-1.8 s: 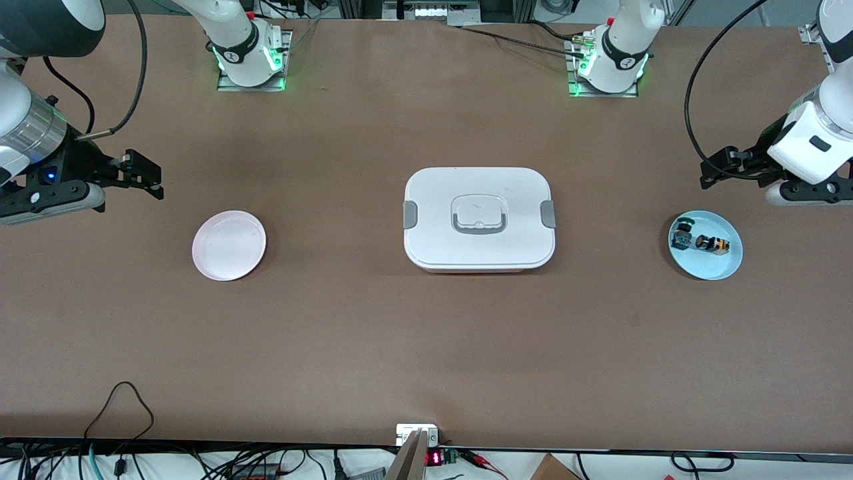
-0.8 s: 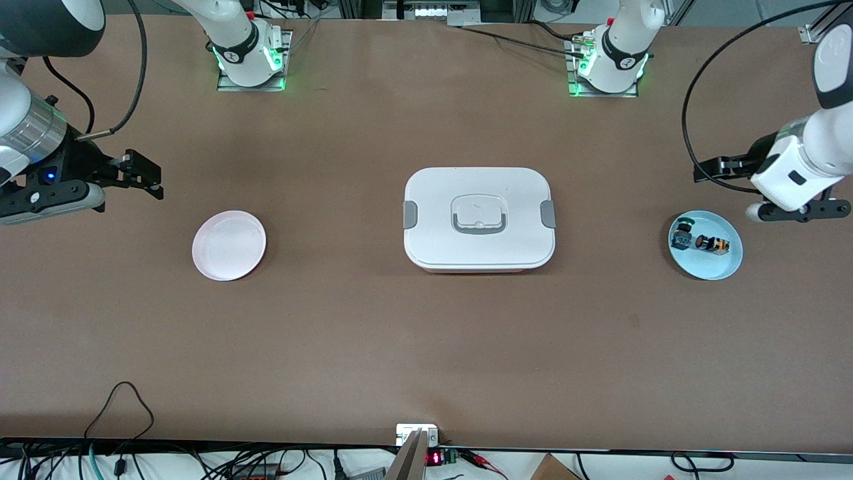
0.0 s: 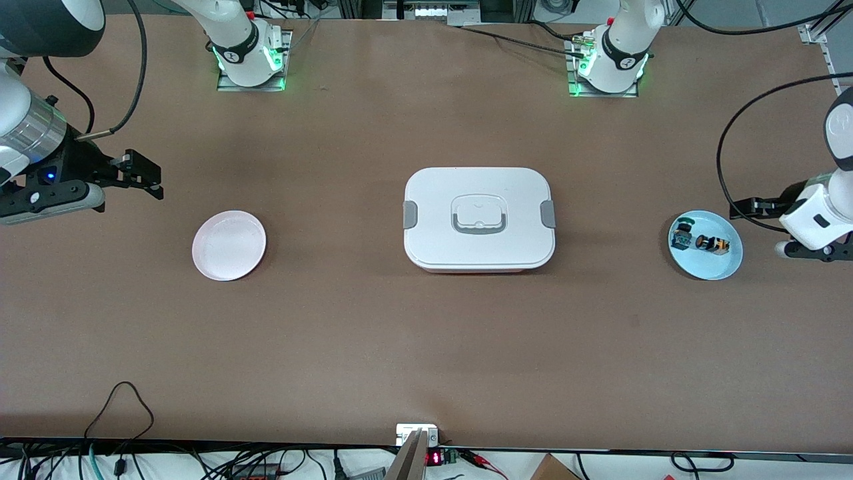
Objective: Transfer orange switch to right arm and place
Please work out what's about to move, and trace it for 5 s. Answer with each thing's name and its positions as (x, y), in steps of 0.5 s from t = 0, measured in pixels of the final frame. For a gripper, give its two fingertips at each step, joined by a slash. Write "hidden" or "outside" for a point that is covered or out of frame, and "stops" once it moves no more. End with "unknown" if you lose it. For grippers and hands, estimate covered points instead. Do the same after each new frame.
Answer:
orange and black switch: (713, 245) (713, 245) (713, 245) (713, 245) (713, 245) (713, 245) (713, 245) (713, 245) (716, 244) (736, 241) (721, 242)
robot's left gripper: (731, 214)/(779, 216) (735, 234)/(779, 241) (720, 243)/(760, 252) (706, 245)/(743, 254) (704, 245)/(740, 254) (695, 244)/(729, 254) (695, 242)/(728, 252) (697, 242)/(726, 251) (699, 244)/(724, 252) (723, 238)/(748, 249) (718, 233)/(743, 250)

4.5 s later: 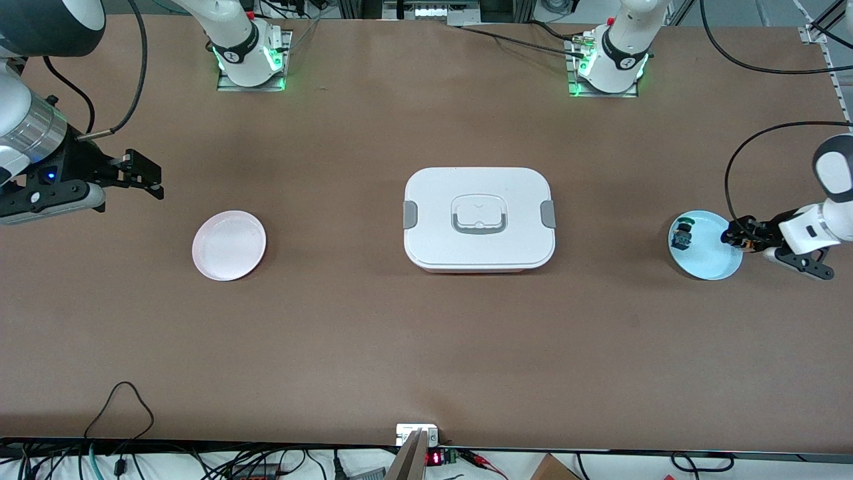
orange and black switch: (737, 241) (720, 242) (625, 241) (510, 238) (430, 228) (400, 222) stops
robot's left gripper: (723, 238)/(748, 249) (717, 233)/(742, 250) (612, 226)/(629, 251) (501, 218)/(510, 252) (411, 204)/(416, 242) (391, 199)/(396, 236) stops
robot's right gripper: (105, 207)/(159, 196) (106, 208)/(159, 196) (108, 208)/(163, 196) (94, 207)/(150, 196) (89, 204)/(142, 194) (160, 177)/(193, 153) (257, 185)/(259, 162) (353, 187)/(343, 163) (400, 189)/(393, 164) (391, 200)/(381, 176) (394, 204)/(385, 184)

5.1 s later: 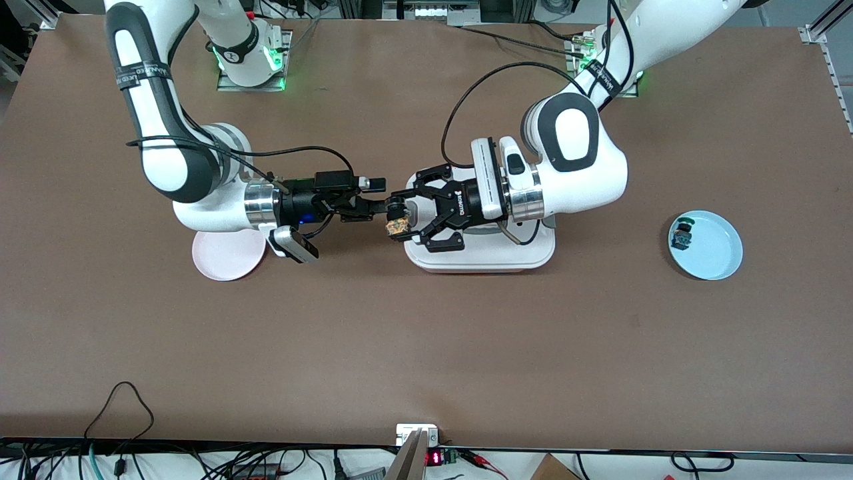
orange and black switch: (397, 221) (397, 221) (397, 221) (397, 221) (397, 221) (395, 225) (387, 230) (344, 228) (262, 215) (231, 209) (210, 212)
robot's left gripper: (392, 200)/(396, 236) (392, 200)/(396, 236) (392, 200)/(396, 236) (392, 200)/(396, 237) (392, 201)/(396, 237) (395, 194)/(402, 243) (397, 192)/(403, 242) (440, 191)/(441, 244) (494, 186)/(487, 237) (513, 177)/(510, 224) (536, 181)/(545, 222)
robot's right gripper: (396, 205)/(387, 185) (404, 206)/(397, 189) (405, 205)/(400, 193) (405, 206)/(402, 196) (406, 206)/(402, 196) (404, 208)/(400, 198) (400, 210)/(396, 201) (361, 211)/(355, 202) (280, 199)/(270, 189) (234, 191)/(227, 182) (202, 194)/(213, 188)

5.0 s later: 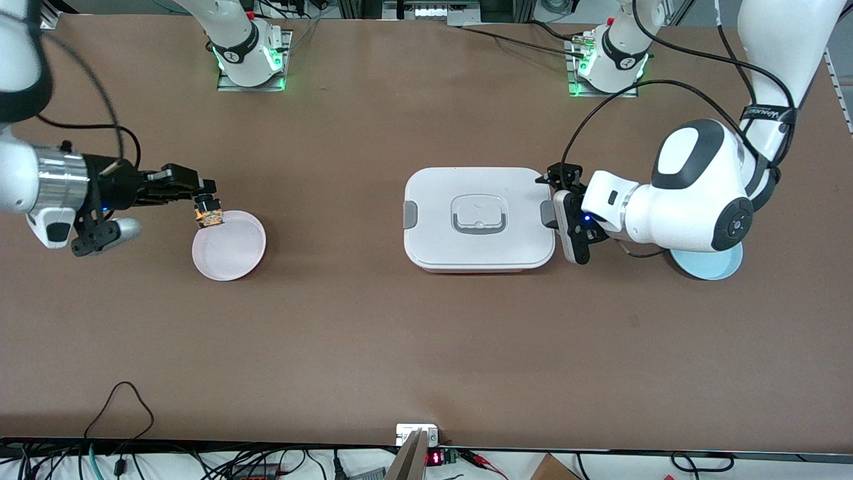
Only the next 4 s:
orange and black switch: (208, 212) (197, 232) (215, 255) (234, 257) (243, 249) stops
robot's left gripper: (538, 180)/(548, 221) (584, 174)/(611, 207) (626, 170)/(674, 191) (705, 177)/(762, 180) (697, 179)/(750, 179) stops
robot's right gripper: (201, 194)/(213, 188) (185, 213)/(204, 209) (203, 240)/(221, 237) (226, 246)/(241, 243) (234, 237)/(248, 235) (234, 236)/(250, 234) (219, 241)/(255, 236) (179, 222)/(222, 215) (128, 175)/(180, 165)

